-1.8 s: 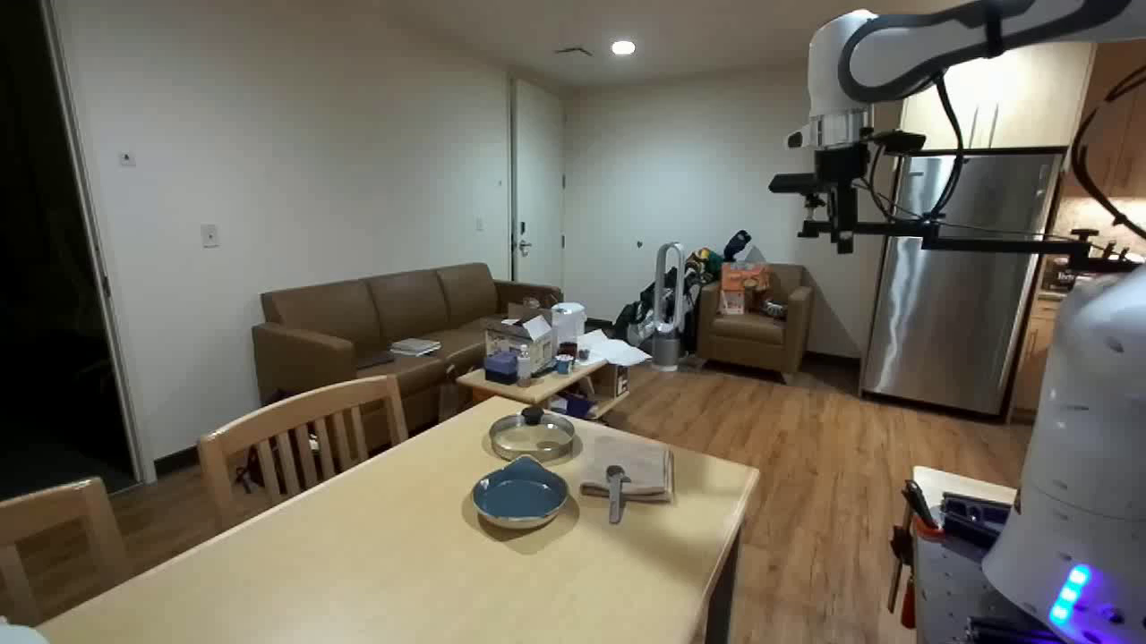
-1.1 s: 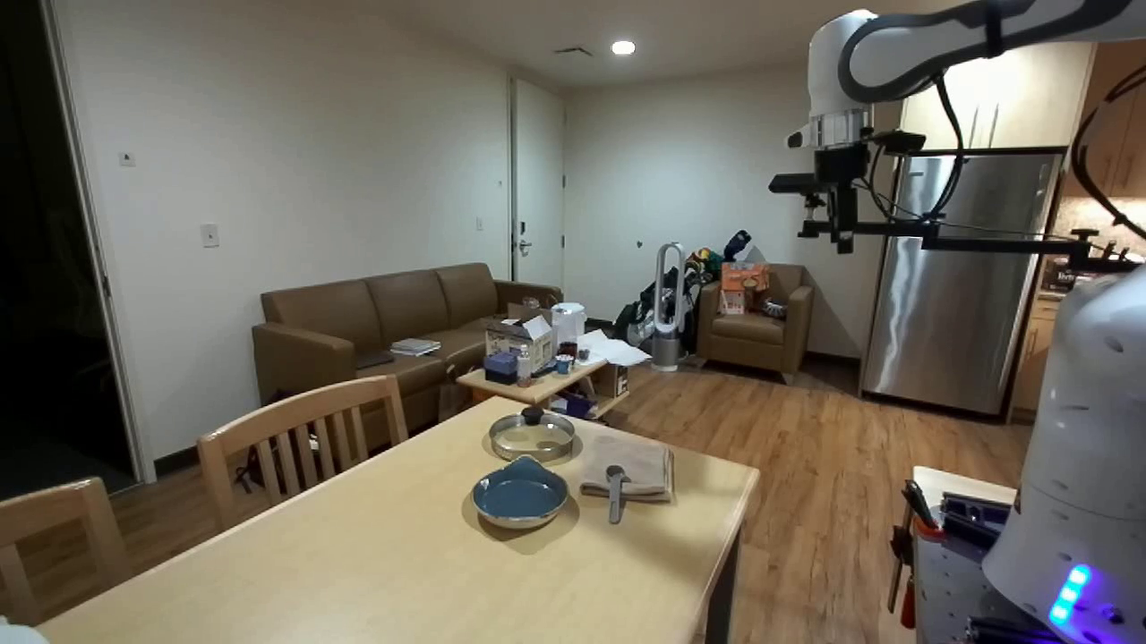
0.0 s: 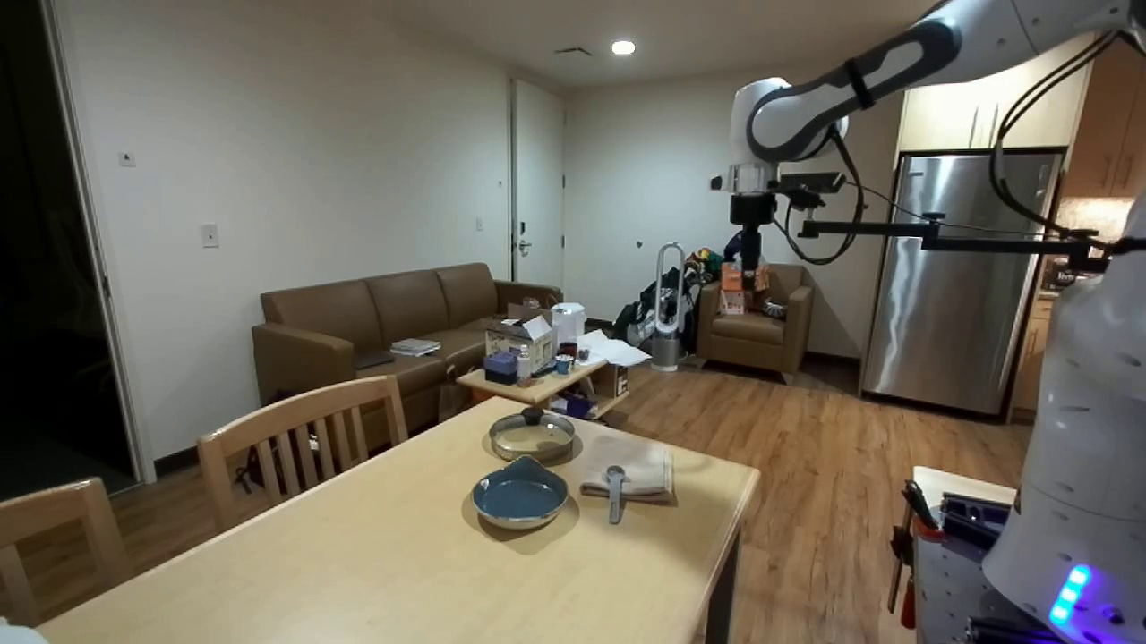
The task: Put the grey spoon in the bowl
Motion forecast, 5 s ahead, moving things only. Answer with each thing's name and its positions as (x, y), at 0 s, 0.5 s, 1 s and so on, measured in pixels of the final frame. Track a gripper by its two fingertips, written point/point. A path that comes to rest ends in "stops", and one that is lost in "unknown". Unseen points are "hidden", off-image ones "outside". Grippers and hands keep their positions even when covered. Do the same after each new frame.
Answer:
gripper: (748, 279)/(748, 289) (726, 286)/(710, 298) (702, 325)/(677, 339) (692, 330)/(661, 346) (681, 378)/(649, 399) (657, 402)/(624, 424) (625, 436)/(593, 465) (649, 439)/(612, 466) (654, 451)/(617, 478) (666, 448)/(627, 468) (652, 442)/(613, 460)

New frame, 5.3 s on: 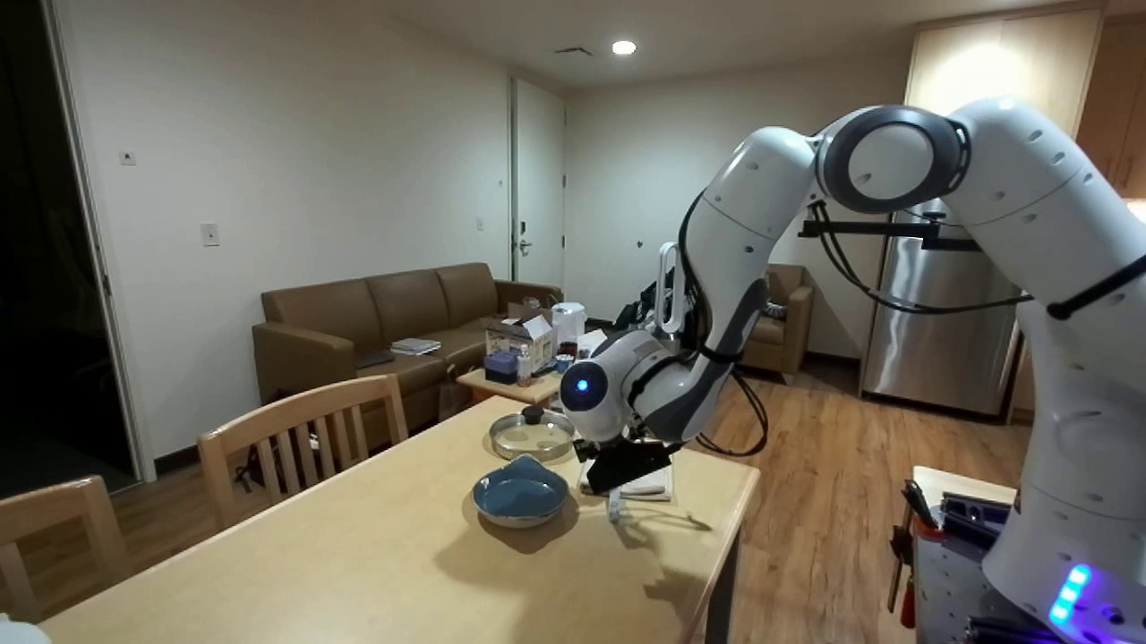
gripper: (638, 438)/(597, 455) (626, 456)/(584, 473) (604, 488)/(559, 502) (591, 493)/(544, 500) (609, 483)/(561, 485) (645, 503)/(597, 503) (656, 486)/(610, 485) (649, 482)/(604, 481) (646, 489)/(601, 488) (631, 487)/(587, 487) (631, 502)/(590, 500)

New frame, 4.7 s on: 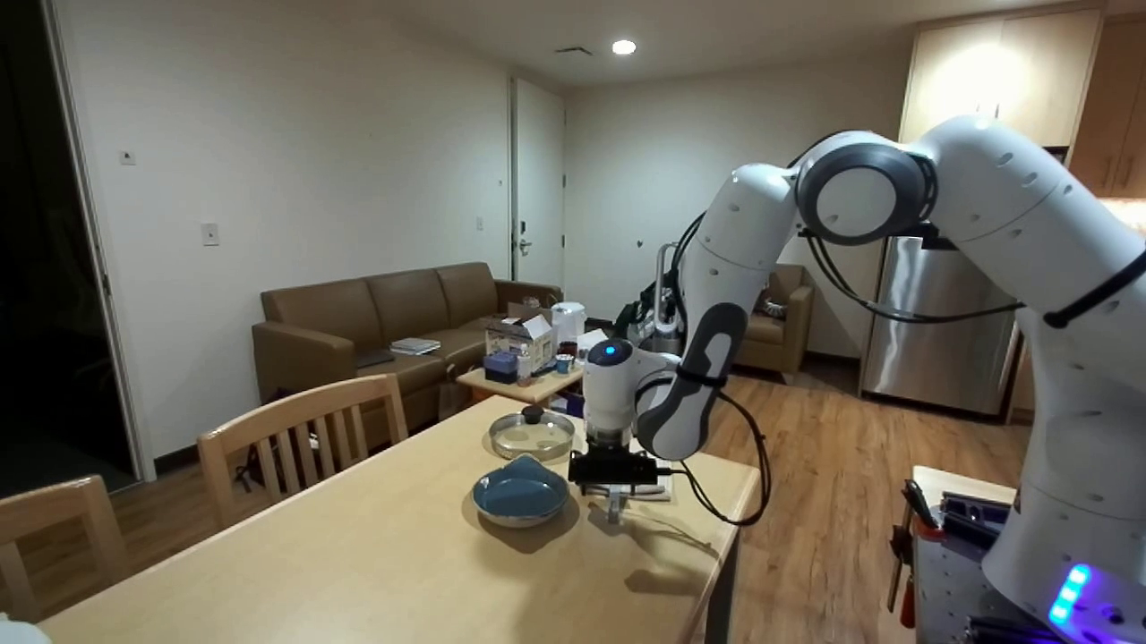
grey spoon: (614, 492) (614, 495) (599, 502) (580, 509) (576, 519) (596, 534) (606, 541) stops
gripper: (630, 492)/(586, 492) (623, 503)/(592, 501) (606, 501)/(595, 500) (575, 496)/(564, 496) (566, 518)/(555, 520) (598, 520)/(588, 524) (621, 506)/(593, 520) (612, 504)/(573, 521) (624, 537)/(581, 553) (611, 543)/(582, 552) (599, 542)/(588, 545)

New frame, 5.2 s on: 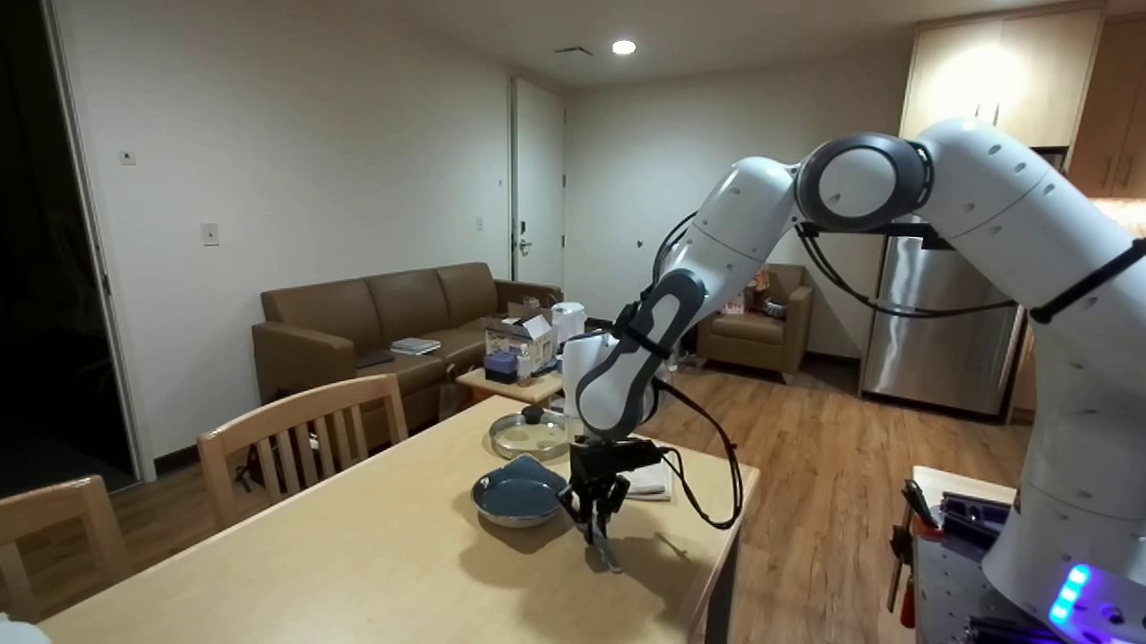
grey spoon: (600, 542) (591, 503) (591, 479) (592, 487) (583, 488) (568, 488) (566, 485) (572, 484) (572, 490) (564, 494) (556, 498)
gripper: (600, 537)/(590, 540) (591, 498)/(581, 501) (590, 478)/(580, 481) (599, 484)/(590, 487) (591, 482)/(584, 486) (558, 487)/(550, 492) (564, 481)/(555, 486) (567, 481)/(558, 486) (575, 485)/(568, 491) (570, 486)/(563, 490) (555, 491)/(548, 496)

